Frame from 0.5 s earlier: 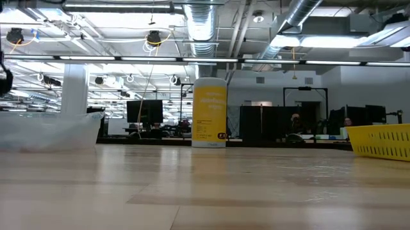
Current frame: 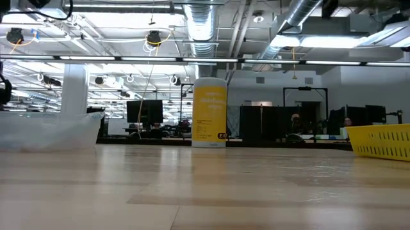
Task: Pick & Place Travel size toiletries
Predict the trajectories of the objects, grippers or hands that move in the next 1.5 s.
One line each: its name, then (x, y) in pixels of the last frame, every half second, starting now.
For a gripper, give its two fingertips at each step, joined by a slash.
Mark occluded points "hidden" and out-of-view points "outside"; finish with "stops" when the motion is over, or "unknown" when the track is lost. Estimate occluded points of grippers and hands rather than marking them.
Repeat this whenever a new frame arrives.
robot's right gripper: outside (319, 1)/(319, 1) (321, 11)/(321, 11) (318, 46)/(318, 46)

